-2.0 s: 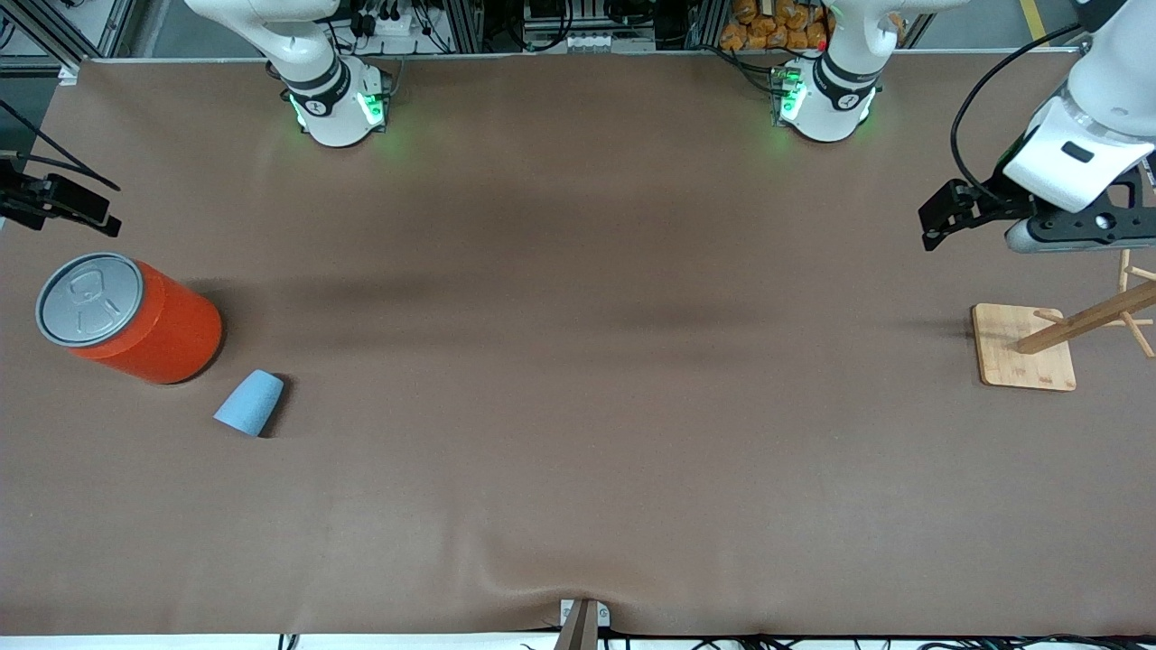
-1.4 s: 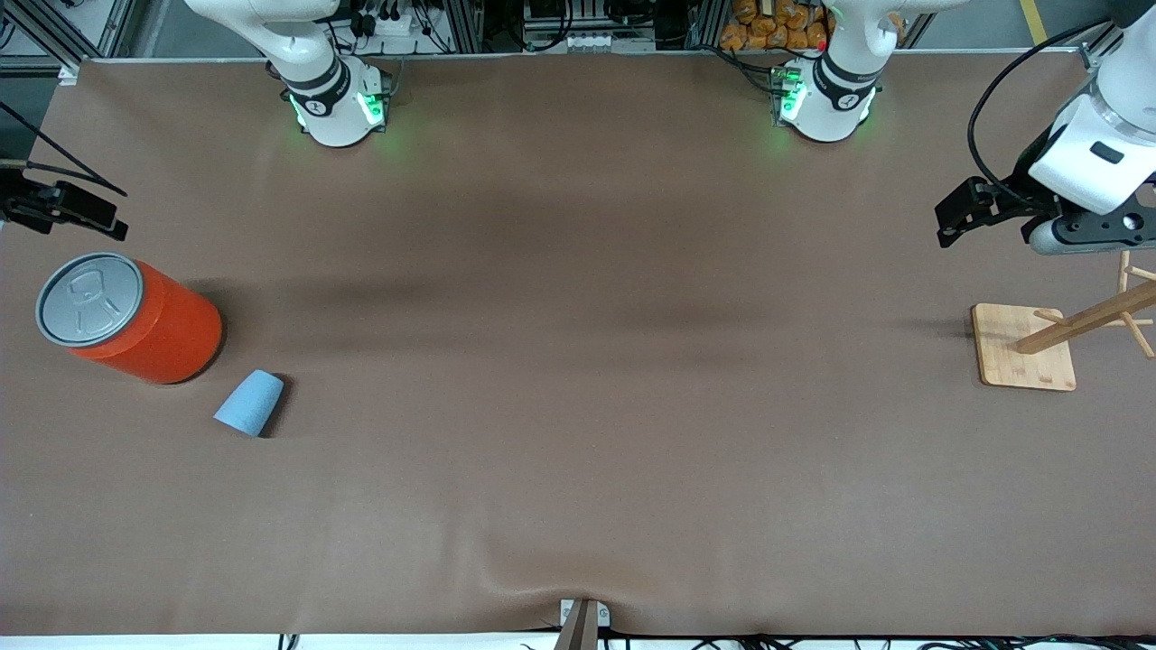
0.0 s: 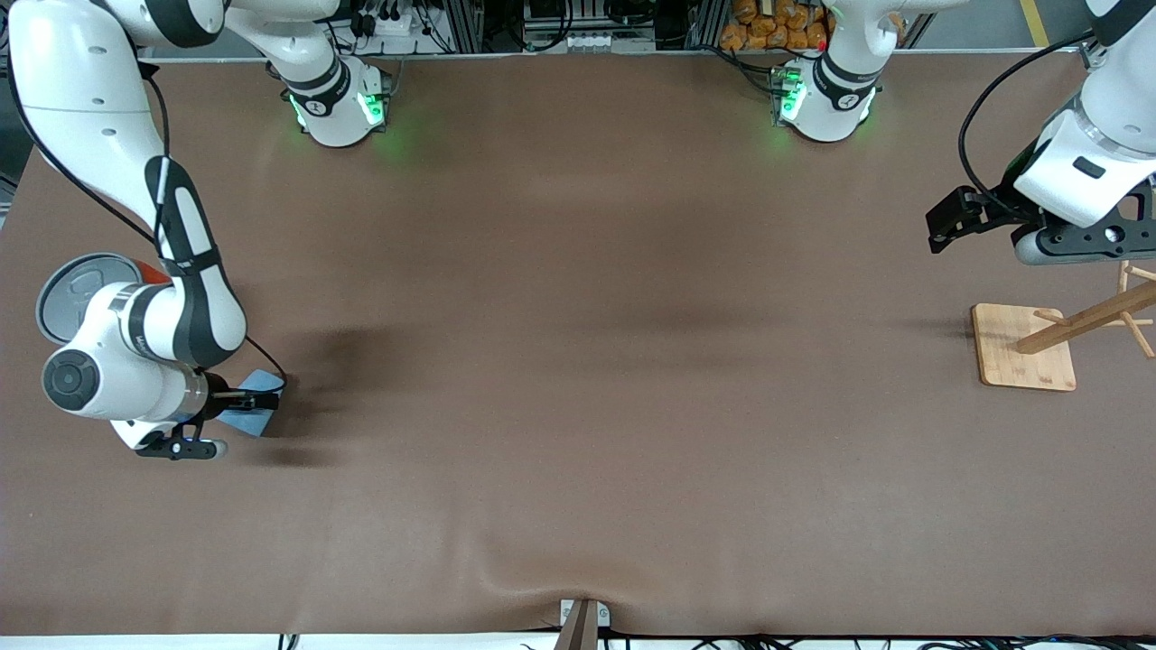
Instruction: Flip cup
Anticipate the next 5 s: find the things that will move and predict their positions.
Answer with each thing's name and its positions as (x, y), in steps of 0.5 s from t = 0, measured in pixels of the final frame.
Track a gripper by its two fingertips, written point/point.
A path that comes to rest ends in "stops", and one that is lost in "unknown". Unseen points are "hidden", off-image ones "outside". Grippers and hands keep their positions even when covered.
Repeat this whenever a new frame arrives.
blue cup: (249, 403) (255, 400) (273, 399) (367, 407) (534, 373) (571, 366) (582, 362) (582, 350) (580, 341) stops
robot's left gripper: (935, 248)/(1010, 243) (929, 252)/(1004, 248) (917, 266)/(988, 263) (899, 285)/(969, 283) (886, 286)/(956, 286) (884, 284)/(953, 285) (829, 281)/(890, 284) (679, 328)/(721, 328) (594, 329)/(629, 321) (594, 333)/(625, 327) (579, 330)/(604, 323)
robot's right gripper: (224, 402)/(272, 403) (234, 404)/(278, 399) (250, 407)/(286, 391) (352, 421)/(372, 383) (530, 390)/(534, 349) (577, 380)/(573, 342) (582, 382)/(578, 335) (509, 382)/(524, 327) (300, 422)/(342, 368) (115, 362)/(181, 318) (67, 234)/(137, 225)

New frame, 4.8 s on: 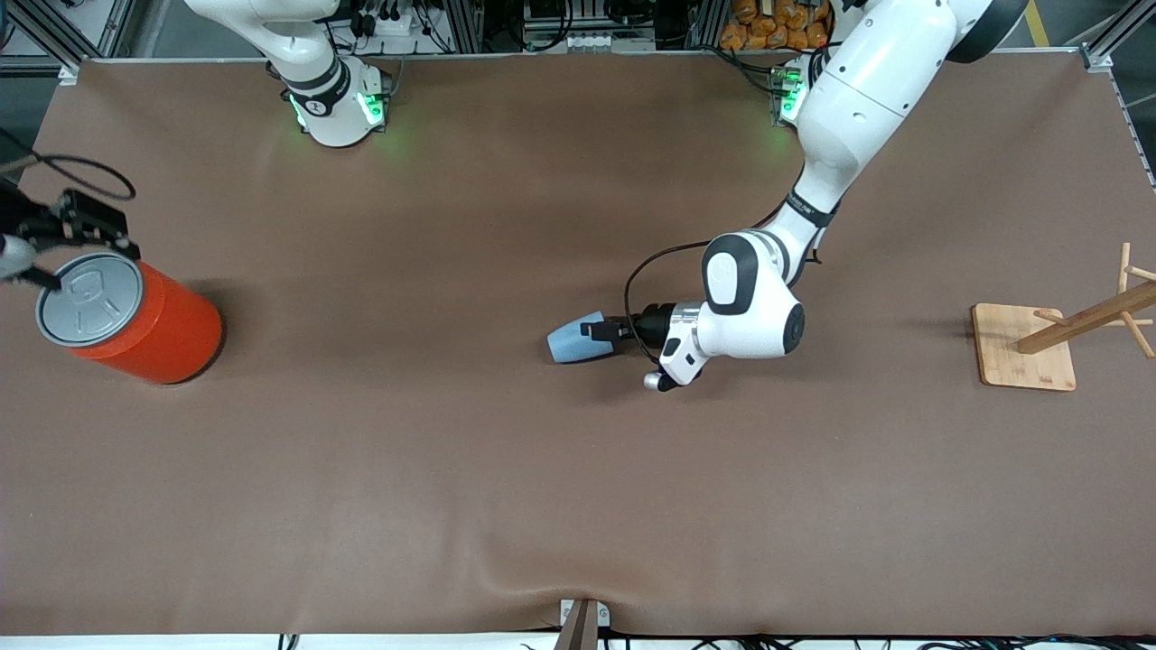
blue cup: (580, 339) (580, 339) (583, 344) (608, 358) (697, 374) (815, 382) hidden (872, 377) stops
robot's left gripper: (581, 329)/(609, 322) (584, 337)/(606, 332) (583, 340)/(590, 338) (605, 367)/(607, 367) (681, 371)/(683, 371) (820, 387)/(823, 387) (855, 387)/(858, 386) (832, 385)/(871, 381) (876, 312)/(945, 303) (876, 262)/(950, 253) (879, 247)/(953, 238)
robot's right gripper: (64, 282)/(137, 254) (58, 226)/(125, 225) (53, 209)/(119, 217) (40, 213)/(112, 222) (49, 220)/(122, 227) (54, 222)/(127, 228) (58, 222)/(131, 227) (52, 221)/(125, 227) (50, 219)/(123, 226) (47, 218)/(120, 225) (39, 217)/(112, 226)

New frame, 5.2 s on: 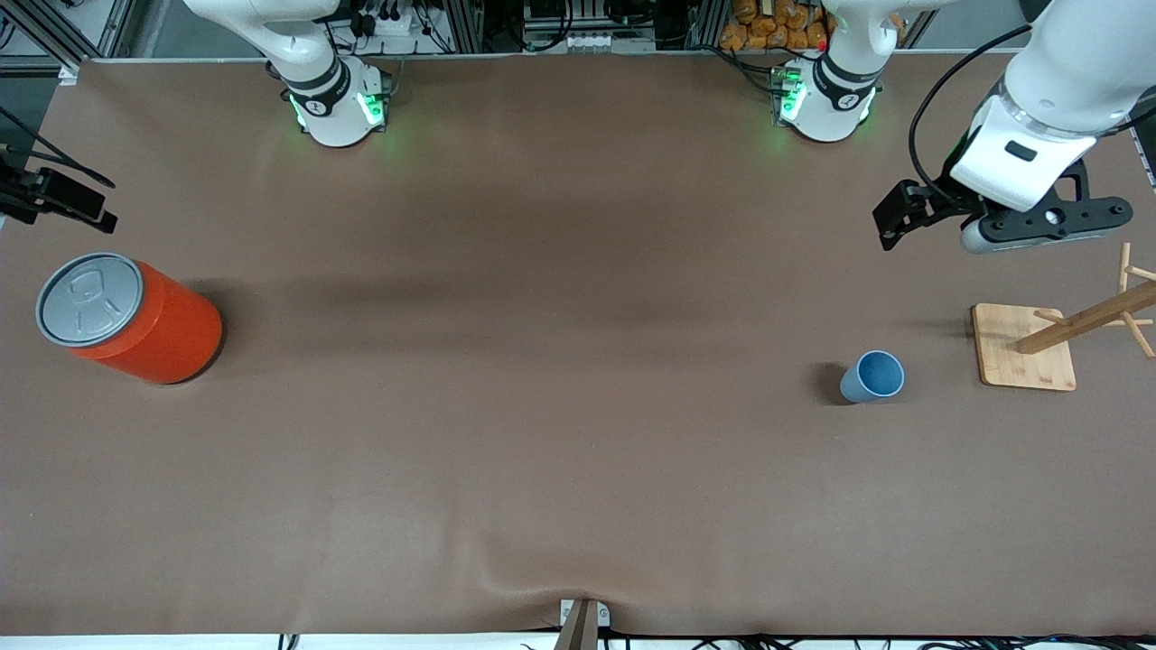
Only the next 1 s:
robot's left gripper: (886, 244)/(960, 235) (924, 241)/(997, 226) (970, 218)/(1045, 207)

